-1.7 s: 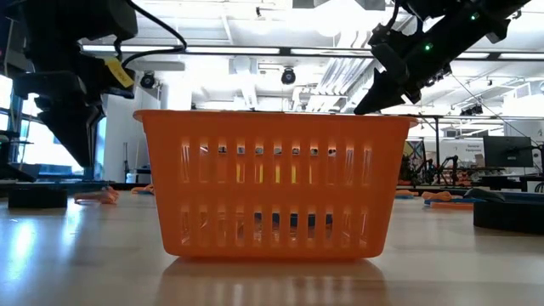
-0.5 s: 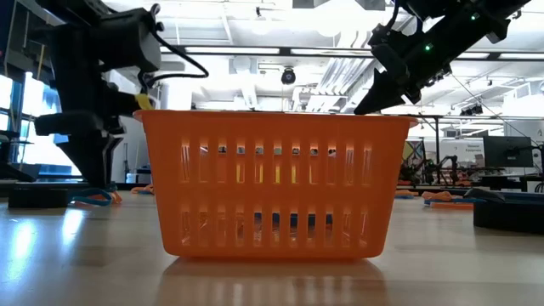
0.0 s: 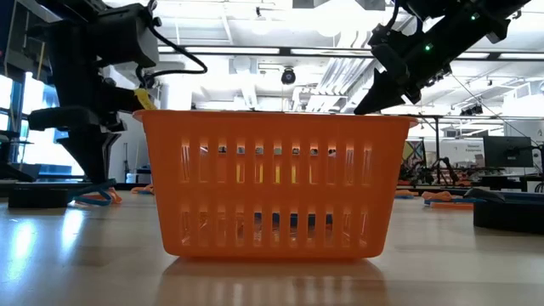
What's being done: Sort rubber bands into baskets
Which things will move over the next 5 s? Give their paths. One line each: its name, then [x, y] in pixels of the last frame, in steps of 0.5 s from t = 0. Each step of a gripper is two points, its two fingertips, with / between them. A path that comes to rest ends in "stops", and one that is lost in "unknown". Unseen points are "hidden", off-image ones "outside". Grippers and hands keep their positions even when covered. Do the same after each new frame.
blue rubber band: [91, 189] [115, 155] [186, 105] [252, 83] [269, 118] [274, 166] [279, 213] [280, 223] stops
robot's left gripper: [103, 185]/[103, 186] [122, 153]/[122, 153] [198, 90]/[198, 90] [270, 56]/[270, 56] [284, 86]/[284, 86] [290, 141]/[288, 140] [282, 144]/[267, 140] [224, 100]/[224, 100] [95, 100]/[94, 100] [46, 141]/[36, 138] [43, 181]/[25, 181]
robot's right gripper: [356, 114]/[356, 114] [356, 114]/[356, 114] [356, 114]/[356, 114] [356, 114]/[356, 114] [359, 118]/[359, 118] [360, 119]/[360, 119] [361, 121]/[361, 121] stops

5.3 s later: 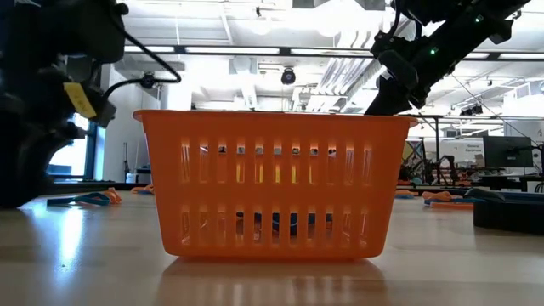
wide black rubber band: [12, 200] [17, 202] [21, 201] [25, 200] stops
black rubber band: hidden hidden hidden hidden hidden [27, 199] [76, 183] hidden hidden hidden hidden
robot's left gripper: [22, 195]/[1, 197] [18, 199]/[9, 199] [36, 187]/[12, 184] [15, 162]/outside [3, 198]/outside outside [108, 152]/[108, 152] [231, 110]/[231, 110] [270, 124]/[270, 124] [265, 168]/[265, 168] [268, 170]/[268, 171]

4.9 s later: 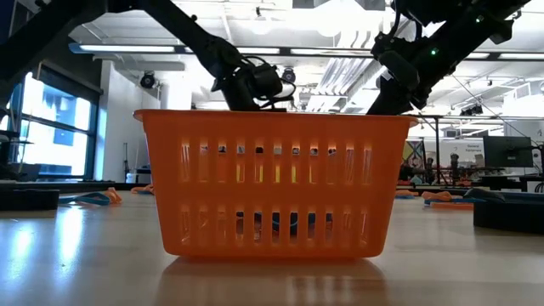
robot's left gripper: [269, 169]/[269, 170] [267, 168]/[268, 170] [285, 151]/[285, 151] [280, 140]/[280, 140] [254, 92]/[254, 92] [231, 81]/[231, 81] stops
robot's right gripper: [364, 124]/[364, 124] [364, 124]/[364, 124] [366, 127]/[366, 127] [369, 128]/[369, 128] [387, 141]/[387, 141] [416, 166]/[416, 166] [438, 191]/[449, 187] [438, 197]/[445, 194] [433, 195]/[439, 194] [431, 200]/[437, 199] [438, 199]/[438, 199]

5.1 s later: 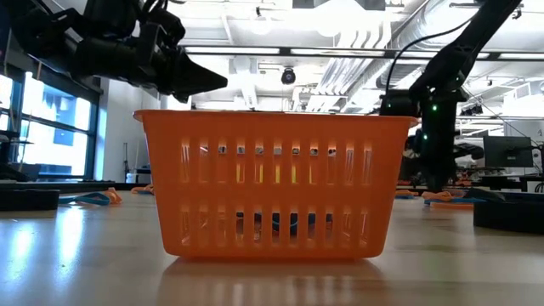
orange rubber band: [447, 196] [447, 196] [447, 196] [447, 196] [447, 196] [447, 196] [447, 196] [447, 196] [446, 196] [429, 190] [405, 181]
robot's left gripper: [227, 82]/[227, 82] [227, 81]/[227, 81] [227, 81]/[227, 81] [227, 81]/[227, 81] [227, 81]/[227, 81] [227, 81]/[227, 81] [227, 81]/[227, 81] [227, 80]/[227, 80] [228, 80]/[228, 80] [228, 77]/[228, 77] [230, 69]/[230, 69]
robot's right gripper: [434, 196]/[434, 196] [439, 195]/[444, 194] [434, 193]/[444, 191] [433, 197]/[442, 195] [435, 200]/[436, 200] [430, 193]/[430, 193] [437, 185]/[440, 185] [451, 199]/[464, 199] [451, 203]/[452, 203] [420, 189]/[420, 189] [375, 155]/[375, 155]

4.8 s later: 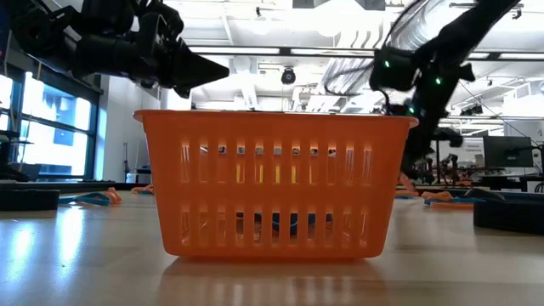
orange rubber band: [405, 181] hidden [301, 119] hidden hidden hidden hidden hidden hidden hidden hidden
blue rubber band: [518, 197] [518, 197] [518, 197] [518, 197] [518, 197] [518, 197] [518, 197] [518, 197] [518, 197] [511, 193] [463, 165]
robot's right gripper: [395, 172]/[396, 172] [344, 126]/[344, 126] [297, 107]/[297, 107] [268, 161]/[268, 161] [266, 169]/[267, 169] [261, 135]/[267, 137] [413, 123]/[413, 124] outside outside/[542, 216] [533, 215]/[532, 215] [451, 146]/[450, 146]

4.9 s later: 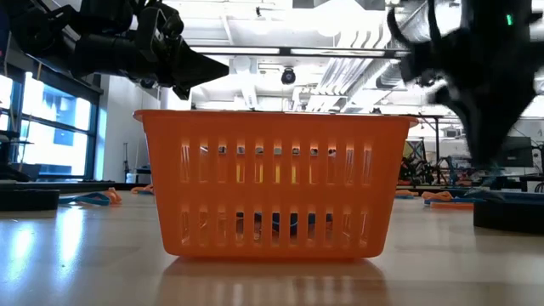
blue rubber band: [481, 178] [389, 113] [329, 95] [317, 146] [306, 196] [296, 220] stops
robot's right gripper: [475, 164]/[475, 164] [360, 52]/[360, 52] [304, 65]/[304, 65] [306, 116]/[306, 116] [306, 102]/[306, 109] [342, 32]/[336, 78] outside outside outside outside outside

